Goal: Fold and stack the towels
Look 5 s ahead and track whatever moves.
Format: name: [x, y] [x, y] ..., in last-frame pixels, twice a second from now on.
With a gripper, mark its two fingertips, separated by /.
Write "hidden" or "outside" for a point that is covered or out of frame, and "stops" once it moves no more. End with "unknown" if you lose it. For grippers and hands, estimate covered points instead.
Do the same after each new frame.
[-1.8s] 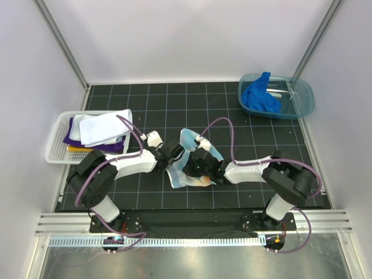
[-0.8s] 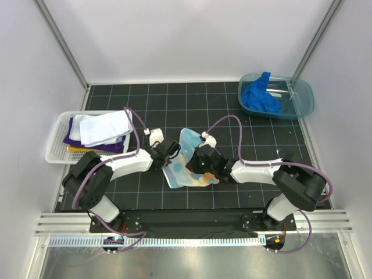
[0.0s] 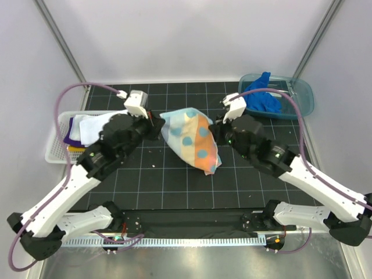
polka-dot towel: [192, 138] [188, 126] [185, 143] [186, 143] [187, 145] [187, 154] [187, 161] stops
robot's left gripper: [165, 120]/[165, 120] [153, 106]/[153, 106] [151, 93]/[151, 93] [165, 100]/[165, 100] [163, 98]/[163, 98] [161, 122]/[161, 122] [159, 134]/[159, 134] [160, 150]/[160, 150] [160, 161]/[160, 161] [158, 165]/[161, 164] [166, 149]/[168, 148]
robot's right gripper: [210, 126]/[211, 126] [231, 102]/[232, 101] [216, 91]/[217, 90] [212, 98]/[213, 98] [212, 103]/[213, 103] [210, 123]/[211, 123] [212, 139]/[213, 138] [213, 152]/[214, 152] [213, 162]/[214, 162] [209, 170]/[217, 168] [213, 162]/[219, 162]

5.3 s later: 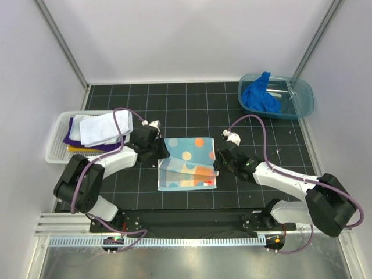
robot's left gripper: [168, 155]/[169, 155] [169, 162]/[170, 161] [169, 162]/[170, 162] [168, 157]/[170, 157] [162, 160]/[169, 159] [164, 160]/[168, 160] [165, 159]/[168, 159] [167, 159]/[168, 159] [165, 163]/[165, 163] [164, 170]/[165, 170] [165, 175]/[165, 175]
robot's right gripper: [214, 165]/[219, 165] [213, 167]/[216, 167] [211, 171]/[213, 171] [214, 170]/[218, 169] [215, 170]/[216, 170] [215, 171]/[216, 171] [214, 170]/[215, 170] [214, 170]/[215, 170] [213, 172]/[214, 172] [213, 173]/[214, 173] [213, 175]/[213, 175]

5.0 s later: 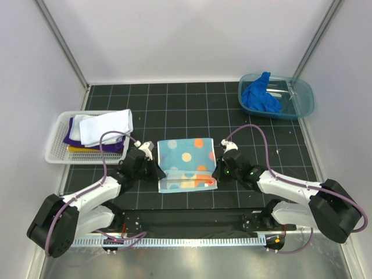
robot's left gripper: [165, 175]/[165, 175] [163, 177]/[163, 176] [158, 179]/[160, 178] [156, 178]/[159, 177] [163, 165]/[167, 164] [172, 170]/[176, 170] [175, 181]/[178, 181] [172, 186]/[175, 186] [179, 185]/[181, 185] [168, 143]/[174, 142] [164, 142]/[171, 142]
robot's right gripper: [213, 175]/[213, 175] [214, 177]/[214, 177] [213, 177]/[215, 177] [211, 170]/[215, 170] [208, 171]/[211, 171] [208, 175]/[211, 175] [208, 180]/[211, 179] [209, 185]/[212, 184] [217, 185]/[221, 185] [215, 148]/[221, 148] [218, 143]/[223, 144]

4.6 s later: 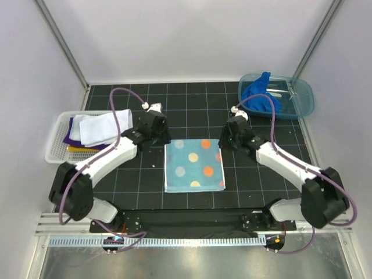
robot's left gripper: [164, 139]/[170, 138] [164, 142]/[171, 142] [163, 143]/[170, 144] [162, 143]/[169, 143] [164, 142]/[170, 143] [164, 140]/[170, 141] [163, 139]/[170, 139] [166, 139]/[170, 139] [169, 136]/[169, 136] [171, 127]/[171, 127] [169, 148]/[169, 148]
robot's right gripper: [219, 143]/[224, 144] [218, 142]/[223, 143] [219, 141]/[225, 141] [217, 137]/[223, 138] [215, 139]/[221, 139] [217, 138]/[218, 138] [217, 136]/[218, 136] [217, 136]/[217, 136] [218, 136]/[218, 136] [222, 129]/[223, 129] [224, 151]/[224, 151]

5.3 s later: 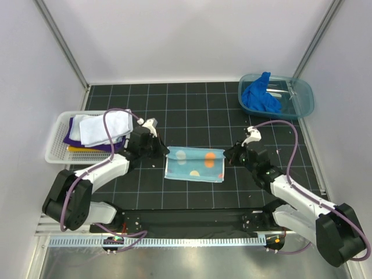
robot's left gripper: [168, 151]/[168, 151] [168, 156]/[168, 156] [168, 161]/[169, 161] [166, 157]/[168, 157] [178, 160]/[178, 160] [176, 173]/[176, 173] [160, 157]/[171, 155] [160, 164]/[172, 160] [168, 163]/[176, 160] [172, 167]/[172, 167] [166, 170]/[166, 170]
robot's right gripper: [225, 153]/[225, 153] [223, 164]/[224, 164] [224, 167]/[224, 167] [222, 168]/[228, 169] [217, 169]/[220, 169] [218, 177]/[221, 178] [219, 173]/[223, 174] [216, 171]/[220, 171] [211, 168]/[215, 168] [208, 167]/[212, 168] [206, 167]/[210, 168]

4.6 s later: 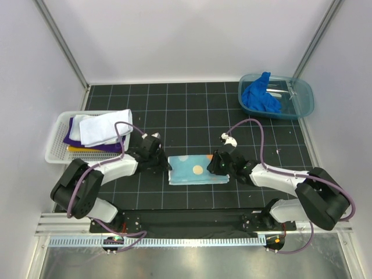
polka-dot towel: [198, 170] [193, 171] [180, 166] [160, 154] [143, 134] [134, 123] [130, 116] [121, 116] [119, 124] [116, 124] [111, 125]
robot's left gripper: [171, 168]/[171, 168] [165, 170]/[165, 170] [154, 158]/[154, 158] [140, 139]/[140, 139] [132, 115]/[132, 115] [125, 102]/[125, 102] [118, 95]/[118, 95] [102, 98]/[102, 98] [94, 116]/[94, 116] [85, 114]/[85, 114] [80, 118]/[80, 118]
robot's right gripper: [208, 168]/[212, 168] [206, 167]/[209, 167] [204, 164]/[208, 165] [203, 163]/[207, 163] [204, 164]/[208, 164] [203, 161]/[206, 161] [203, 160]/[206, 160] [203, 161]/[207, 161] stops

